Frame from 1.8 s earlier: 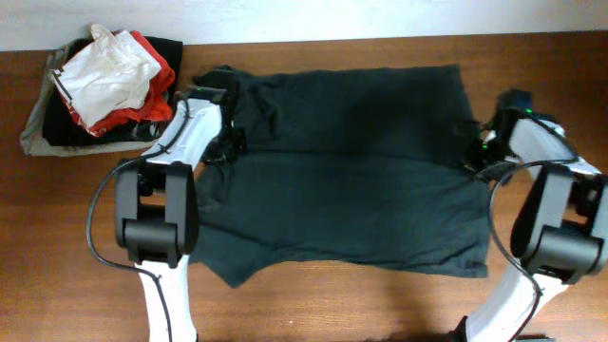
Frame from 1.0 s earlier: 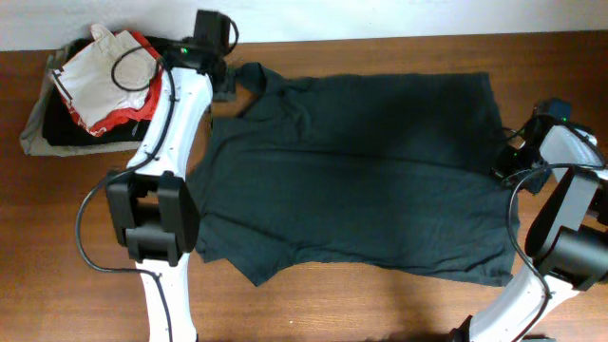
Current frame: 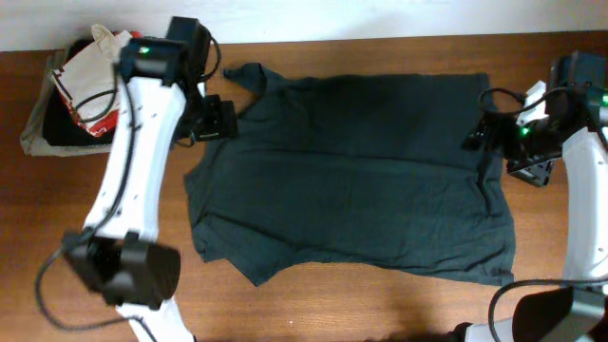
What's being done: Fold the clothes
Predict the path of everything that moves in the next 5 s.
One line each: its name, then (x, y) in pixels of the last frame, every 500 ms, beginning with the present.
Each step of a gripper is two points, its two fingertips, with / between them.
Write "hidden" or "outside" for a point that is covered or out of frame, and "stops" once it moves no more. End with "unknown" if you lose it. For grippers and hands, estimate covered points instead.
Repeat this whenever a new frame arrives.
robot's left gripper: (176, 144)/(227, 135) (167, 203)/(224, 189) (221, 291)/(264, 270) (215, 283)/(255, 261) (232, 279)/(248, 270) (242, 274)/(242, 274) stops
robot's right gripper: (463, 146)/(506, 170) (459, 165)/(506, 188) (439, 198)/(482, 219) (438, 193)/(480, 214) (444, 194)/(486, 218) (471, 223)/(516, 258) (473, 239)/(508, 282) (492, 264)/(502, 314) (509, 269)/(514, 314) (495, 272)/(502, 310) (495, 279)/(499, 302)

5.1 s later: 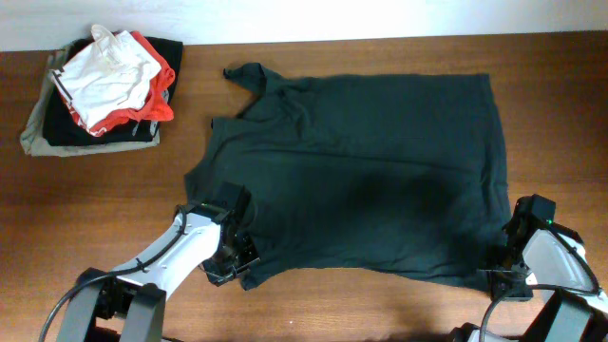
dark green t-shirt: (353, 179) (353, 180) (353, 181) (356, 173) (359, 160) (360, 157) (360, 155) (361, 152) (357, 157) (328, 167) (342, 174)
robot's left gripper: (242, 274)/(242, 274) (242, 275)/(242, 275) (234, 261)/(234, 261) (226, 243)/(226, 243) (217, 195)/(217, 195) (230, 161)/(230, 161) (221, 146)/(221, 146) (228, 169)/(228, 169) (200, 207)/(200, 207) (147, 142)/(147, 142) (94, 116)/(94, 116)
robot's right gripper: (496, 277)/(500, 300) (499, 286)/(500, 293) (501, 297)/(501, 297) (516, 289)/(516, 289) (527, 257)/(527, 257) (520, 231)/(520, 231) (503, 223)/(503, 223) (502, 230)/(502, 230) (515, 235)/(516, 235) (604, 177)/(604, 177) outside

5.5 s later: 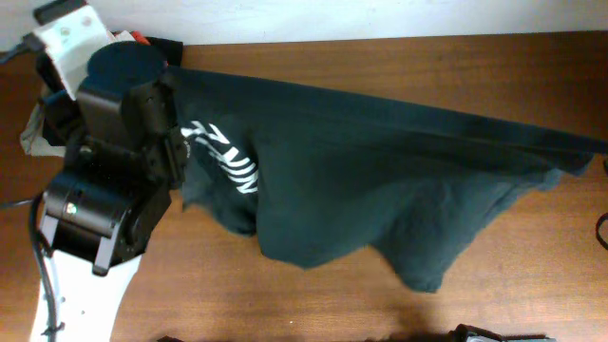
dark green t-shirt: (359, 174) (378, 186) (389, 197) (385, 130) (372, 47) (363, 101) (372, 125) (370, 141) (371, 170) (373, 188) (372, 195)
robot's left gripper: (56, 58)/(56, 58) (188, 77)/(188, 77) (185, 128)/(185, 128) (234, 40)/(234, 40) outside (223, 119)/(223, 119) (237, 152)/(237, 152) (232, 201)/(232, 201) (254, 285)/(254, 285) (226, 297)/(277, 299) (248, 230)/(248, 230)
robot's right gripper: outside (606, 123)/(606, 123) outside (579, 61)/(579, 61) outside (553, 137)/(553, 138) (546, 177)/(546, 177) (574, 193)/(574, 193) outside (592, 197)/outside (569, 187)/(585, 209)

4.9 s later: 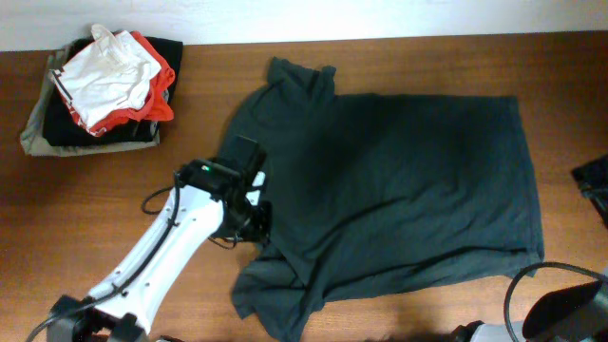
dark green t-shirt: (372, 195) (372, 195) (369, 195) (361, 196) (358, 197) (358, 197) (358, 197) (358, 197) (354, 187) (351, 180) (351, 180)
robot's left gripper: (251, 237)/(265, 236) (246, 225)/(246, 225) (230, 224)/(230, 224) (194, 224)/(196, 224) (158, 165)/(159, 165) (252, 131)/(253, 131) (247, 130)/(247, 130) (238, 132)/(238, 132) (219, 104)/(219, 104) (197, 81)/(199, 80) (162, 36)/(201, 21)
robot's right gripper: (582, 189)/(604, 221) (526, 179)/(543, 199) (514, 197)/(516, 200) (511, 200)/(511, 200) (516, 189)/(517, 190) (481, 135)/(483, 137) (472, 132)/(472, 132) (473, 130)/(473, 130) (480, 119)/(480, 119) (482, 110)/(483, 110) (493, 73)/(535, 91)

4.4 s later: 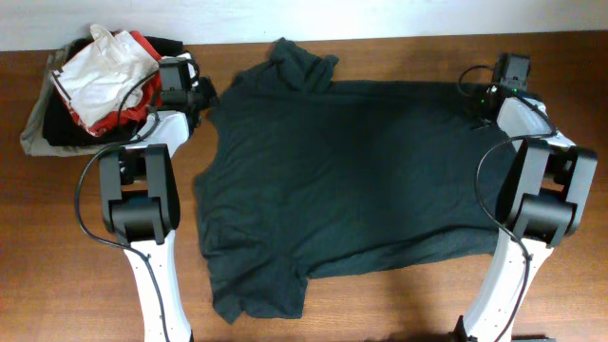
robot's left gripper: (203, 86)/(203, 86) (163, 45)/(201, 31) (172, 50)/(218, 36) (169, 49)/(221, 38) (233, 170)/(285, 176) (279, 269)/(321, 287) (262, 303)/(298, 320) (279, 302)/(312, 322) (286, 307)/(301, 316) stops
robot's right gripper: (482, 111)/(482, 111) (484, 84)/(523, 101) (511, 39)/(557, 65) (541, 75)/(597, 108) (531, 166)/(581, 204) (488, 186)/(528, 219) (496, 184)/(535, 218) (498, 187)/(535, 222) (491, 198)/(527, 233) (479, 216)/(514, 252) (495, 243)/(518, 285)

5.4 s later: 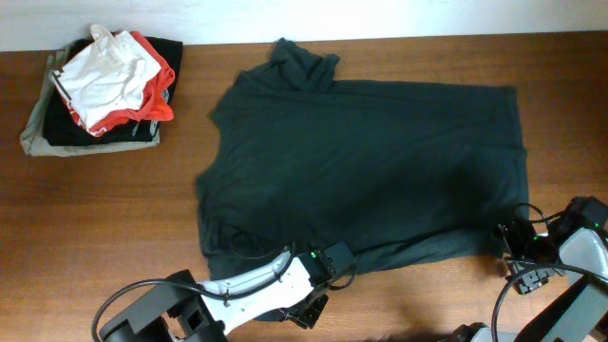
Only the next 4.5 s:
dark green t-shirt: (351, 180) (351, 180) (351, 180) (351, 180) (351, 180) (352, 178) (356, 171) (359, 163) (361, 157) (361, 153)
robot's left gripper: (286, 306)/(301, 315) (286, 307)/(301, 315) (286, 307)/(301, 315) (286, 307)/(301, 315) (286, 307)/(301, 315) (288, 313)/(288, 313) (294, 279)/(294, 279) (268, 214)/(268, 214) (271, 196)/(271, 196) (257, 171)/(261, 171)
robot's right gripper: (490, 238)/(508, 277) (508, 220)/(522, 250) (510, 225)/(520, 249) (513, 227)/(520, 242) (507, 226)/(513, 236) (509, 233)/(509, 233) (529, 219)/(529, 219) (540, 205)/(540, 205) (535, 178)/(535, 178) (527, 175)/(527, 175)

